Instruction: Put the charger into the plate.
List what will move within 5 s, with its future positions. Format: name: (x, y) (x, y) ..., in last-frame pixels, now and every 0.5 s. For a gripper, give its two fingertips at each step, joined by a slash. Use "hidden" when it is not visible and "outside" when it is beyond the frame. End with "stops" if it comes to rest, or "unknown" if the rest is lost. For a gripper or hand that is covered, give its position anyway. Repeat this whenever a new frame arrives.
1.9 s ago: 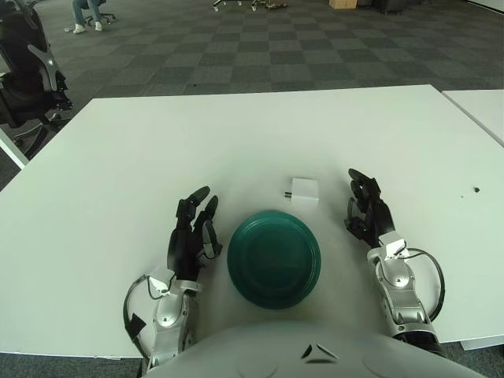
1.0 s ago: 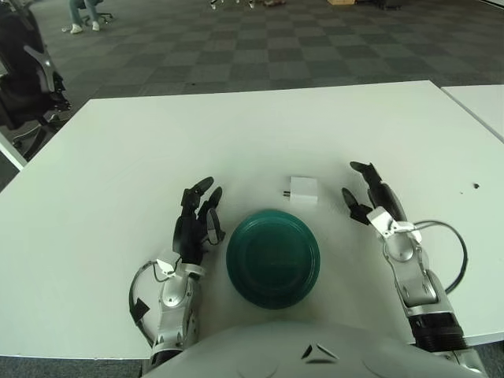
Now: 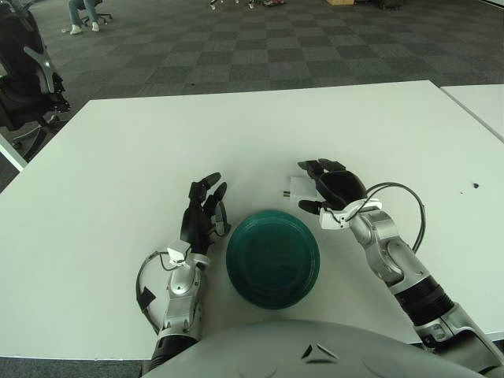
white charger: (304, 191) (304, 190) (303, 189) (302, 182) (301, 178) (299, 175) (298, 175) (300, 180) (304, 184) (315, 188) (312, 185)
left gripper: (220, 202)/(220, 174) (222, 201)/(222, 173) (224, 200)/(224, 172) (224, 198)/(223, 171) (227, 198)/(225, 171) (230, 199)/(228, 172) (231, 199)/(229, 172) (232, 198)/(230, 171) (234, 196)/(232, 169) stops
right gripper: (298, 204)/(298, 163) (297, 209)/(294, 167) (295, 214)/(291, 170) (298, 198)/(297, 161) (301, 190)/(301, 157) (300, 186)/(301, 156) (301, 187)/(300, 159) (307, 193)/(300, 165) (316, 198)/(305, 170) (329, 201)/(313, 173) (325, 197)/(311, 169)

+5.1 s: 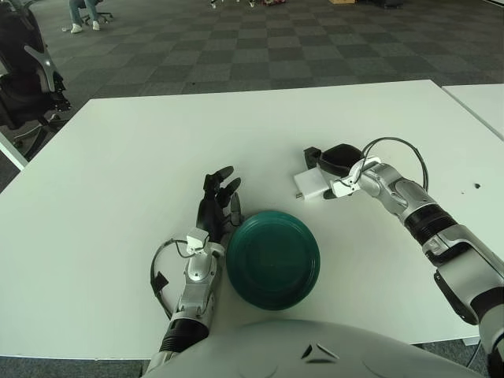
white charger: (311, 183) (314, 160) (293, 173) (283, 193) (281, 222) (276, 258) (274, 263) (270, 258) (264, 252) stops
right gripper: (324, 195)/(310, 168) (319, 173)/(310, 143) (300, 190)/(287, 155) (294, 211)/(274, 175) (296, 237)/(268, 202) (294, 275)/(262, 237) (292, 279)/(260, 241) (289, 272)/(257, 232) (285, 263)/(251, 218) (284, 262)/(245, 211) (289, 255)/(249, 199)

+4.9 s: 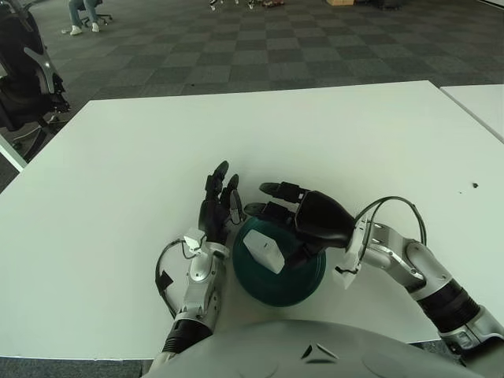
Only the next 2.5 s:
left gripper: (235, 191)/(227, 161) (236, 191)/(225, 161) (234, 192)/(229, 164) (233, 194)/(231, 167) (222, 203)/(222, 174) (211, 209)/(212, 180)
right gripper: (286, 262)/(244, 209) (302, 227)/(268, 168) (322, 206)/(297, 152) (343, 195)/(323, 159) (348, 193)/(332, 166) (345, 192)/(332, 168)

